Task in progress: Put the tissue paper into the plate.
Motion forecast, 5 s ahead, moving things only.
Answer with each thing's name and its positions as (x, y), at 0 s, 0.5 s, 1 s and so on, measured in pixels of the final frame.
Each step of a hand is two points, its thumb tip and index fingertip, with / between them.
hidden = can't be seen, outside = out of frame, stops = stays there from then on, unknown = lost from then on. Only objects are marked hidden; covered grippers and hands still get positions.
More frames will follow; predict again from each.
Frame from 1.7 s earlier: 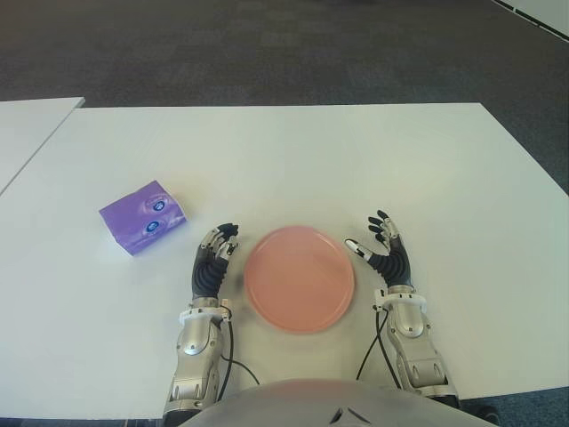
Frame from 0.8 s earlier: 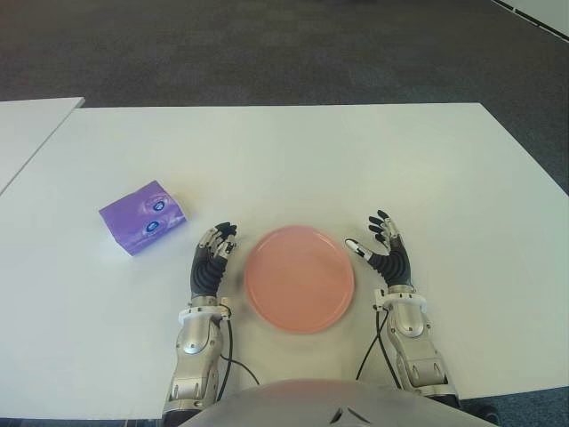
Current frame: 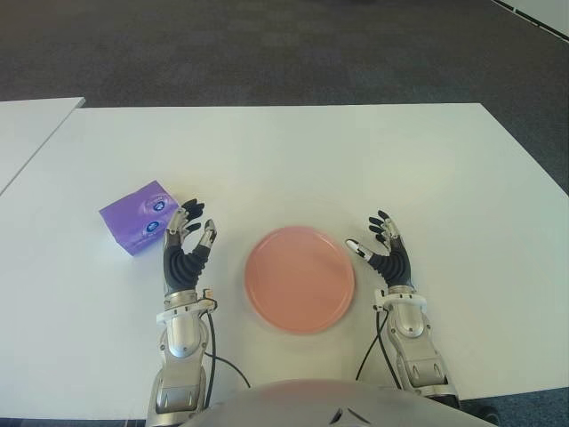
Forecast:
left robot hand: (211, 221)/(196, 200) (212, 216)/(186, 194) (213, 211)/(177, 188) (211, 205)/(169, 181) (206, 199)/(164, 175) (201, 195)/(160, 174) (194, 190)/(154, 171) (188, 193)/(147, 173) (182, 195)/(140, 175) (181, 201)/(137, 180) (180, 208)/(134, 185)
right robot hand: (347, 240)/(380, 211) (347, 240)/(380, 211) (347, 240)/(380, 211) (348, 239)/(381, 210) (350, 237)/(383, 209) (350, 233)/(382, 204) (346, 225)/(376, 197) (341, 217)/(368, 191) (335, 209)/(360, 184) (337, 206)/(362, 182) (338, 204)/(364, 180)

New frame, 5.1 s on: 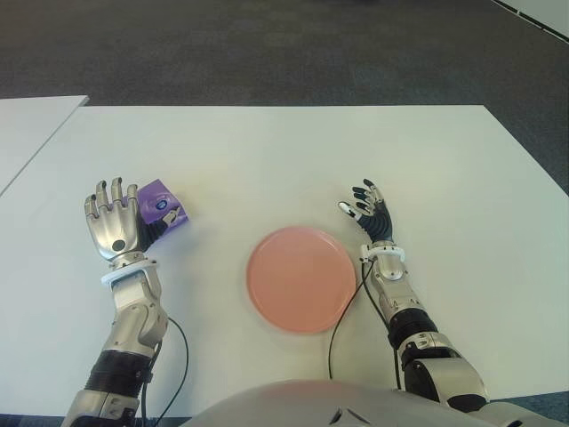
left robot hand: (179, 208)/(134, 185) (181, 211)/(139, 188) (184, 212)/(145, 189) (186, 213)/(148, 190) (184, 213)/(149, 189) (180, 213)/(148, 186) (177, 213)/(148, 185) (177, 212)/(148, 185) (179, 209)/(148, 183) stops
right robot hand: (339, 203)/(364, 180) (345, 200)/(367, 179) (349, 199)/(369, 179) (350, 202)/(368, 181) (351, 203)/(368, 182) (353, 204)/(371, 184) (356, 206)/(374, 185) (356, 205)/(375, 184) (359, 205)/(376, 185) (362, 206)/(377, 187) (365, 206)/(379, 189)

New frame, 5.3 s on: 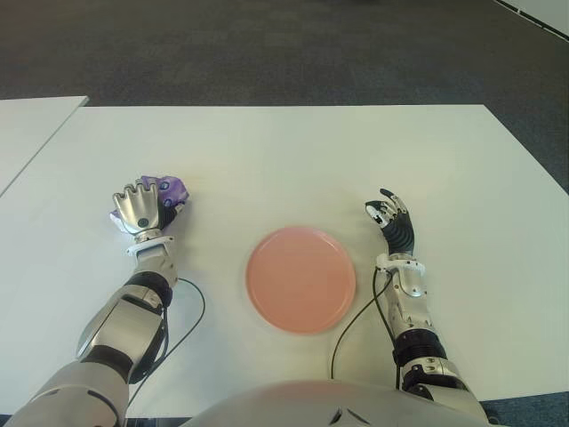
purple tissue pack: (149, 207) (156, 205) (167, 198) (181, 187) (185, 182) (191, 168) (225, 177) (266, 192) (284, 214) (295, 230) (298, 238)
left robot hand: (183, 205)/(154, 182) (189, 203)/(161, 181) (199, 196)/(172, 173) (212, 186)/(186, 162) (217, 180)/(192, 154) (225, 166)/(201, 135) (259, 180)/(239, 145) (299, 201)/(285, 162) (318, 224)/(306, 184) (330, 243)/(318, 201) (333, 251)/(323, 207)

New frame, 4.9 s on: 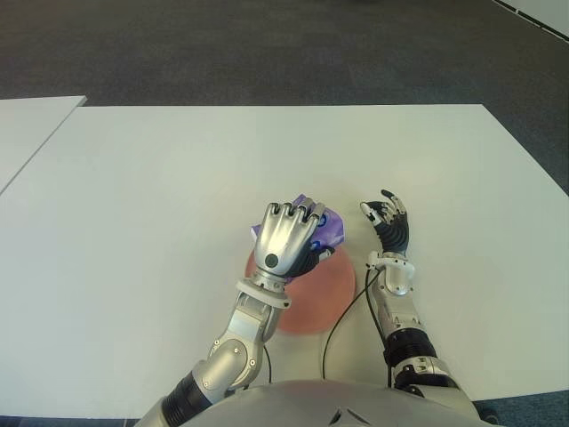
purple tissue pack: (298, 237) (297, 243) (300, 244) (302, 256) (304, 269) (305, 277) stops
left robot hand: (333, 250)/(323, 206) (333, 256)/(322, 212) (335, 258)/(323, 212) (340, 255)/(323, 202) (344, 253)/(321, 191) (345, 254)/(318, 186) (337, 250)/(310, 190) (309, 228)/(288, 186) (280, 205)/(266, 182) (233, 201)/(229, 195) (234, 224)/(227, 212)

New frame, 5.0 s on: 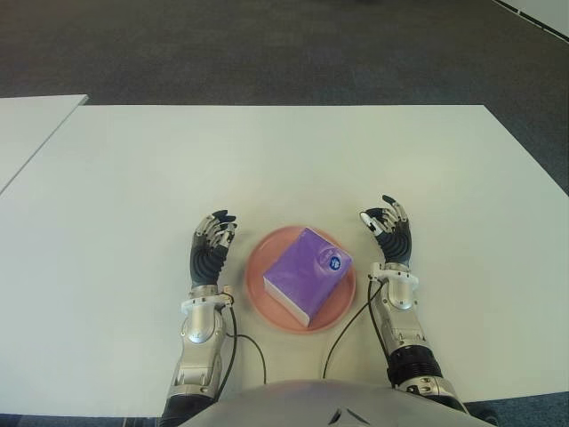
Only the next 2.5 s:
left robot hand: (234, 224)/(227, 212) (240, 234)/(232, 219) (243, 241)/(235, 220) (241, 246)/(230, 222) (240, 252)/(229, 230) (244, 258)/(231, 230)
right robot hand: (361, 213)/(383, 197) (360, 224)/(377, 202) (365, 223)/(381, 202) (367, 226)/(385, 205) (365, 231)/(387, 209) (363, 239)/(383, 214)

